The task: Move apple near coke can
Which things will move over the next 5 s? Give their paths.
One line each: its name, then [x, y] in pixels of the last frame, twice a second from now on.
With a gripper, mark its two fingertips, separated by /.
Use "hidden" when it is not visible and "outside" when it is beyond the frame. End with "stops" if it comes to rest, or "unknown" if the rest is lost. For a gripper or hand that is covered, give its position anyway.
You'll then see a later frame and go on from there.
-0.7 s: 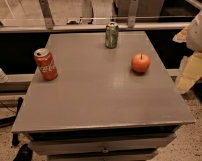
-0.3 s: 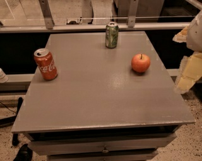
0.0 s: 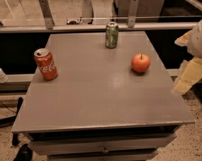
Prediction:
red apple: [141, 63] [141, 63] [141, 63] [141, 63] [138, 64] [131, 63] [120, 57] [117, 57] [111, 58] [101, 60] [85, 63]
robot gripper with yellow fingers: [175, 93]/[176, 42] [163, 94]/[175, 54] [148, 88]/[167, 57] [134, 79]/[157, 55] [128, 73]/[144, 56] [123, 68]/[131, 56] [112, 62]/[121, 51] [108, 62]/[118, 51] [103, 63]/[112, 52] [93, 66]/[102, 53] [78, 70]/[85, 56]

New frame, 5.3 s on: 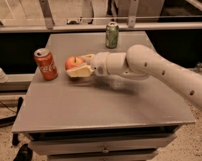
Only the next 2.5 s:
red apple: [75, 66] [69, 66] [67, 67] stops
robot gripper with yellow fingers: [68, 73]/[74, 58] [62, 74]/[68, 59] [60, 75]/[66, 60] [59, 75]/[65, 60] [59, 74]/[65, 59] [62, 81]/[76, 53]

